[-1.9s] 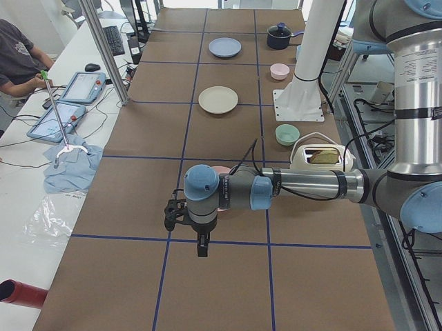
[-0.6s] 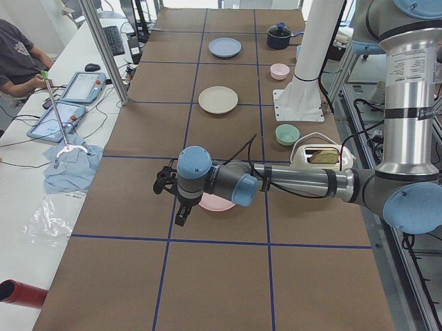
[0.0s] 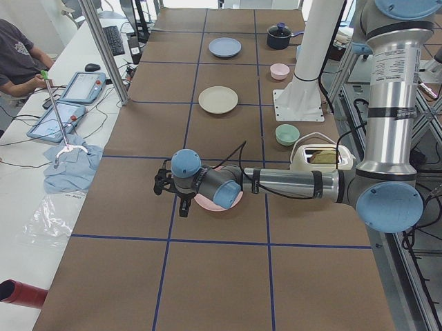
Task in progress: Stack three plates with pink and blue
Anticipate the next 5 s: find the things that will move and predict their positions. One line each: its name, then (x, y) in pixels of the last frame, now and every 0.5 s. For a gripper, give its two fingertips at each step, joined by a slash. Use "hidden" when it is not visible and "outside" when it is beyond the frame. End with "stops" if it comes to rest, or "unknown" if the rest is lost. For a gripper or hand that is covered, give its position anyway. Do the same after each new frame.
pink plate: (218, 188) (218, 188) (218, 188) (218, 188) (218, 188) (218, 187) (218, 185) (212, 169) (205, 148) (202, 124) (208, 108)
robot's left gripper: (186, 212)/(190, 190) (205, 213)/(207, 193) (215, 214)/(217, 195) (217, 214)/(218, 201) (218, 213)/(218, 204) (217, 214)/(218, 209) (216, 210)/(216, 208) (214, 189)/(214, 188) (207, 165)/(207, 164) (204, 138)/(203, 137) (210, 122)/(209, 121)
robot's right gripper: (222, 7)/(223, 4) (221, 9)/(222, 6) (220, 10)/(221, 7) (218, 9)/(220, 6) (218, 9)/(220, 6) (218, 9)/(220, 6) (218, 9)/(219, 6) (218, 10)/(219, 7) (217, 17)/(218, 13) (218, 30)/(218, 26) (222, 38)/(222, 33)

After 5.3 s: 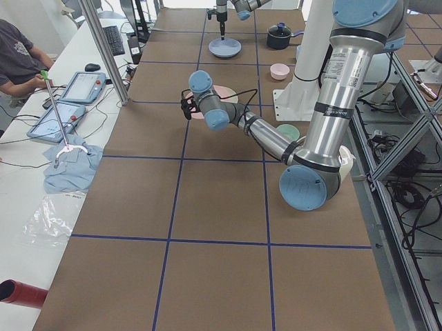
blue plate: (224, 48) (224, 48) (223, 47) (220, 43) (217, 39) (213, 38) (211, 38) (209, 40) (207, 57) (205, 73) (208, 81)
robot's left gripper: (212, 119)/(211, 118) (212, 119)/(212, 118) (215, 116)/(215, 115) (221, 108)/(221, 108) (221, 111)/(221, 110) (223, 110)/(223, 109) (223, 108)/(223, 107) (224, 112)/(220, 102) (214, 119)/(210, 104) (204, 130)/(202, 114) (199, 141)/(199, 124)
robot's right gripper: (223, 40)/(223, 35) (224, 41)/(224, 40) (224, 40)/(224, 39) (221, 33)/(221, 33) (218, 32)/(218, 31) (215, 31)/(215, 31) (214, 31)/(214, 31) (211, 31)/(211, 31) (205, 44)/(206, 44) (209, 64)/(209, 64) (216, 78)/(217, 78)

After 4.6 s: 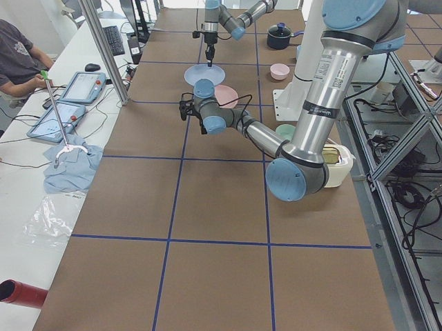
blue plate: (204, 75) (209, 82) (213, 88) (216, 94) (218, 97) stops
robot's left gripper: (203, 132)/(201, 116) (199, 141)/(199, 124) (199, 142)/(199, 125) (199, 142)/(199, 125) (198, 142)/(197, 125) (186, 159)/(189, 141) (171, 194)/(180, 175) (171, 232)/(182, 211) (177, 244)/(188, 222) (186, 247)/(194, 225) (195, 240)/(201, 217)
robot's right gripper: (210, 67)/(210, 67) (217, 79)/(217, 79) (219, 81)/(219, 81) (220, 82)/(221, 82) (215, 77)/(218, 74) (204, 58)/(207, 54) (209, 40)/(210, 34) (220, 25)/(218, 20) (223, 20)/(222, 15) (222, 14)/(222, 9) (223, 10)/(224, 4)

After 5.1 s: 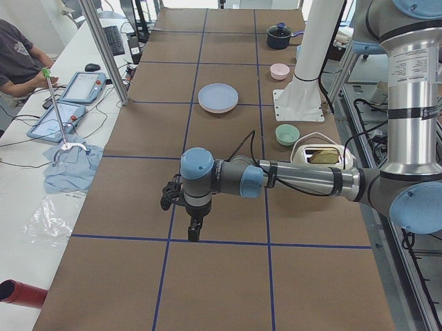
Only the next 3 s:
robot's right gripper: (223, 9)/(224, 3) (225, 2)/outside (230, 1)/outside stops

